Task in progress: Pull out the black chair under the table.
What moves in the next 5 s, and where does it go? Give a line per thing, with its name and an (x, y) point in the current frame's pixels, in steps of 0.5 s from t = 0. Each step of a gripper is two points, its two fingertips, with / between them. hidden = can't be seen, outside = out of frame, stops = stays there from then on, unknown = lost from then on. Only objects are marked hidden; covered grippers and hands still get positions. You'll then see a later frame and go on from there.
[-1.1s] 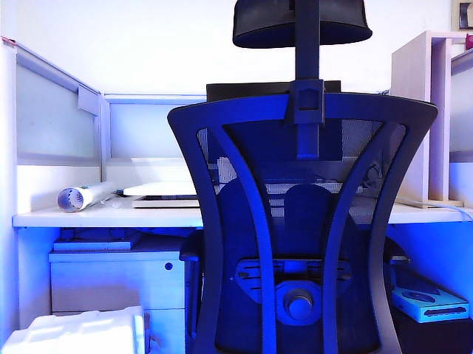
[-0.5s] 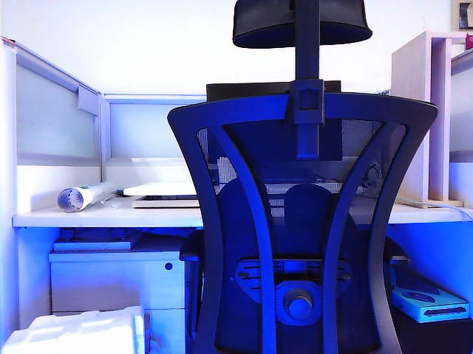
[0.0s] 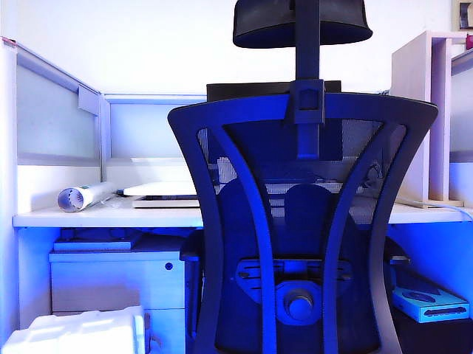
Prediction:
black mesh office chair: (299, 210) (299, 210) (299, 210) (299, 210) (299, 210) (299, 210) (299, 210) (303, 211) (309, 213) (317, 216) (326, 219)
robot's right gripper: outside outside outside outside outside/(352, 22) (281, 30)/(314, 51) (285, 37)/(298, 43) (287, 26)/(298, 33) (295, 13)/(305, 21) outside/(320, 1) outside

